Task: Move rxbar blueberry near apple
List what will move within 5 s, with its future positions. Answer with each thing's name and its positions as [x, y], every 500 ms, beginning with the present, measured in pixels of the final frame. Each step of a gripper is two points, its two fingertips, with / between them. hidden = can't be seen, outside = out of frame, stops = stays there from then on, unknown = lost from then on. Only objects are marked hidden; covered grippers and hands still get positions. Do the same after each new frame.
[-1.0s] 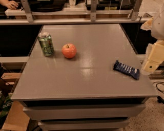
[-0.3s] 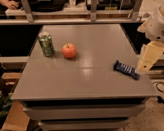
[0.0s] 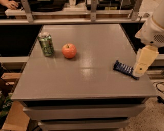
dark blue rxbar blueberry bar: [127, 70] [127, 70] [127, 70] [127, 70] [127, 70] [127, 72] [127, 74] [127, 75] [127, 74] [127, 67] [125, 64]
robot gripper: [136, 75]/[135, 37] [133, 80]/[131, 45] [131, 85]/[129, 52] [128, 88]/[126, 57] [126, 89]/[124, 62] [126, 86]/[124, 65] [126, 82]/[124, 68] [126, 79]/[124, 69] [125, 79]/[123, 69] [125, 72]/[123, 62] [123, 69]/[121, 59]

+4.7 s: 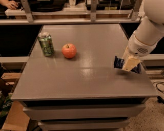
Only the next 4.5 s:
dark blue rxbar blueberry bar: [127, 65] [124, 63] [116, 61] [107, 57] [99, 56] [94, 56] [90, 56] [88, 55] [88, 55] [87, 56]
robot gripper: [126, 70]/[123, 60] [122, 69]/[119, 58] [115, 66]/[112, 55] [106, 63]/[102, 52] [99, 61]/[95, 51] [94, 61]/[90, 51] [91, 60]/[87, 51] [88, 59]/[84, 50] [88, 59]/[84, 50] [87, 59]/[83, 50]

